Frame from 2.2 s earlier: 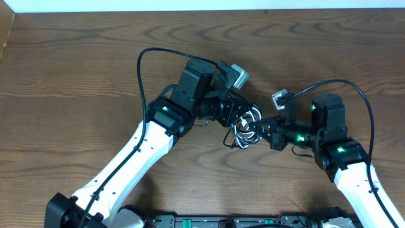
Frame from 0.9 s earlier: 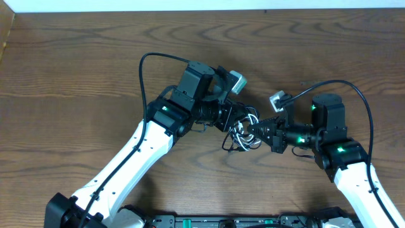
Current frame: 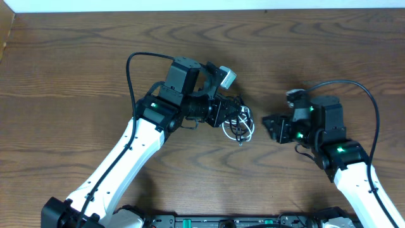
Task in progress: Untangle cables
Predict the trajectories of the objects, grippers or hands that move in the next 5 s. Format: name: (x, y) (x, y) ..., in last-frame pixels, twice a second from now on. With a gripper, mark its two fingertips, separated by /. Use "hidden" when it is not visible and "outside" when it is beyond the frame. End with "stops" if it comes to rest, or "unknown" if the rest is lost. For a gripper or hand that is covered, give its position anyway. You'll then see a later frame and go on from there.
white cable: (239, 124) (246, 127) (252, 124) (233, 119) (202, 115) (177, 113) (219, 129) (237, 137) (236, 138) (246, 140) (270, 142)
black cable: (239, 121) (247, 126) (254, 125) (235, 121) (206, 118) (181, 116) (217, 129) (234, 135) (234, 135) (245, 136) (272, 138)
robot's left gripper: (240, 109)/(241, 109) (253, 115)/(254, 116) (259, 117)/(260, 118) (250, 114)/(251, 115) (199, 106)/(200, 106) (185, 100)/(186, 100) (238, 118)/(238, 119) (241, 120)/(241, 121) (241, 120)/(241, 121) (233, 121)/(234, 121) (193, 108)/(194, 108)
robot's right gripper: (260, 119)/(272, 118) (245, 128)/(250, 123) (253, 130)/(256, 129) (265, 131)/(265, 131) (302, 141)/(302, 141) (311, 127)/(314, 128) (254, 120)/(263, 117) (249, 129)/(257, 125) (239, 142)/(245, 135) (280, 139)/(280, 139) (329, 143)/(329, 143)

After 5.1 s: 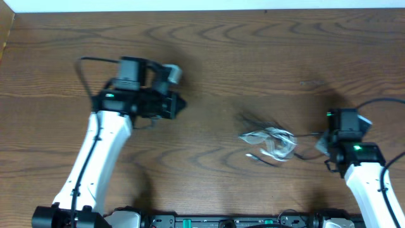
white cable: (273, 142) (304, 119) (289, 117) (273, 115) (261, 114) (262, 114) (263, 114) (258, 115) (249, 117) (252, 122) (270, 127)
black cable: (276, 138) (309, 108) (293, 111) (276, 114) (262, 116) (265, 116) (266, 116) (260, 118) (250, 125) (250, 129) (268, 131)
robot's left gripper: (183, 104)/(184, 104) (163, 98)/(164, 97) (188, 105)/(199, 105) (207, 105)/(222, 111) (208, 92)/(230, 97) (234, 106)/(253, 113) (239, 109)/(256, 115) (245, 116)/(246, 116) (244, 116)/(245, 116) (256, 119)/(257, 120) (240, 115)/(241, 115)
robot's right gripper: (338, 145)/(338, 145) (326, 118)/(326, 118) (259, 122)/(264, 117) (282, 120)/(302, 125) (282, 122)/(302, 125) (299, 132)/(321, 140) (299, 132)/(322, 140) (283, 127)/(304, 129) (258, 135)/(273, 127) (247, 140)/(259, 130) (277, 134)/(277, 134)

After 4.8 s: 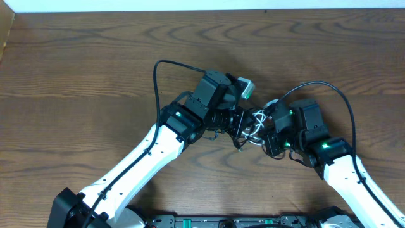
white cable: (256, 125) (292, 130) (251, 124) (237, 136) (237, 137) (236, 137) (235, 137) (228, 132) (220, 127) (221, 132) (223, 136)
black cable: (254, 133) (289, 129) (254, 127) (248, 148) (247, 150) (247, 151) (246, 149) (238, 140) (227, 129) (229, 129) (231, 128)
robot's left gripper: (253, 119)/(254, 120) (206, 105)/(207, 105) (190, 103)/(210, 102) (214, 110)/(230, 114) (218, 111)/(233, 116) (224, 108)/(234, 111) (228, 114)/(234, 111) (210, 108)/(210, 107) (171, 100)/(172, 99) (224, 114)/(225, 114) (233, 104)/(234, 104)
robot's right gripper: (261, 133)/(261, 133) (306, 137)/(306, 137) (258, 126)/(258, 126) (246, 136)/(246, 136) (246, 137)/(246, 137) (245, 138)/(245, 138) (245, 138)/(245, 138) (259, 133)/(260, 132) (303, 131)/(303, 131) (246, 129)/(253, 124) (238, 132)/(246, 124)

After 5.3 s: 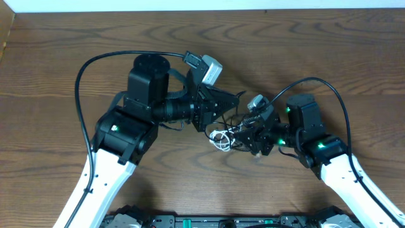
white cable: (223, 139) (222, 127) (215, 120) (211, 120) (211, 120) (211, 120) (213, 119) (220, 107) (230, 103) (231, 105) (230, 111)
black cable: (232, 127) (222, 118) (212, 114) (202, 112) (198, 111) (198, 111) (198, 109) (204, 108) (207, 109) (211, 111) (217, 112)
robot's left gripper: (237, 100)/(238, 100) (192, 70)/(193, 70) (139, 73)/(166, 69) (184, 112)/(207, 111) (207, 113)/(226, 118) (210, 117)/(219, 120) (221, 105)/(222, 105) (229, 66)/(230, 66) (250, 70)/(250, 71) (257, 70)/(257, 71) (219, 77)/(227, 79)
robot's right gripper: (235, 135)/(243, 125) (252, 129)/(263, 124) (254, 128)/(267, 124) (254, 128)/(267, 124) (254, 129)/(266, 124) (254, 129)/(266, 124) (254, 129)/(267, 125) (240, 128)/(251, 120) (234, 107)/(252, 92) (234, 85)/(239, 80) (246, 108)/(246, 108)

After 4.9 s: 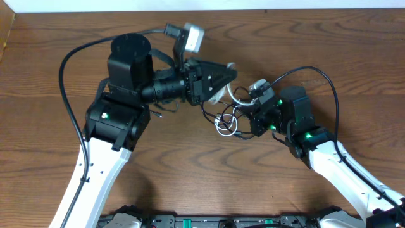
white cable: (230, 108) (234, 120) (244, 122) (253, 123) (253, 123) (253, 122) (253, 122) (258, 123) (275, 125) (290, 124) (299, 109)
black cable: (215, 111) (223, 115) (228, 116) (232, 117) (232, 117) (232, 117) (231, 117) (222, 112) (199, 99) (184, 90) (199, 95)
robot's left gripper: (228, 72)/(233, 74) (199, 92)/(214, 91) (201, 104)/(220, 100) (210, 115)/(230, 114) (212, 113)/(231, 113) (215, 108)/(235, 111) (212, 109)/(231, 112) (211, 113)/(212, 113) (146, 91)/(147, 90) (136, 87)/(137, 86) (172, 102)/(173, 102)
robot's right gripper: (243, 109)/(243, 109) (250, 100)/(250, 100) (268, 102)/(268, 102) (268, 103)/(268, 103) (268, 103)/(268, 103) (267, 103)/(267, 103) (266, 104)/(266, 104) (266, 105)/(266, 105) (325, 117)/(325, 117) (354, 122)/(354, 122) (361, 83)/(361, 83)

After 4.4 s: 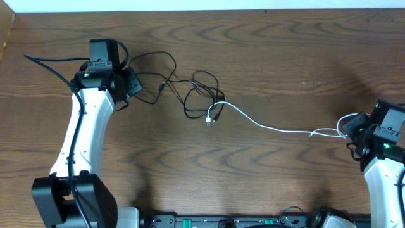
white cable: (288, 127) (297, 112) (302, 104) (296, 115) (296, 117) (295, 119) (292, 122) (290, 124) (292, 125) (277, 113) (275, 112)
black cable: (181, 89) (196, 94) (206, 98) (198, 98) (197, 98) (197, 101) (198, 107) (199, 113) stops
robot's left gripper: (129, 88)/(130, 87) (167, 96)/(168, 96) (179, 105)/(198, 103) (215, 99)/(233, 102) (227, 108)/(242, 111) (226, 118)/(237, 120) (232, 142)/(233, 142) (242, 136)/(243, 136) (211, 108)/(220, 109) (213, 115)/(221, 115) (213, 111)/(221, 110)
robot's right gripper: (358, 125)/(358, 125) (355, 94)/(355, 94) (348, 79)/(348, 79) (329, 93)/(329, 93) (324, 96)/(324, 96) (324, 96)/(324, 96) (324, 96)/(324, 96) (336, 113)/(336, 113) (337, 100)/(354, 113) (311, 114)/(332, 130) (306, 112)/(325, 129)

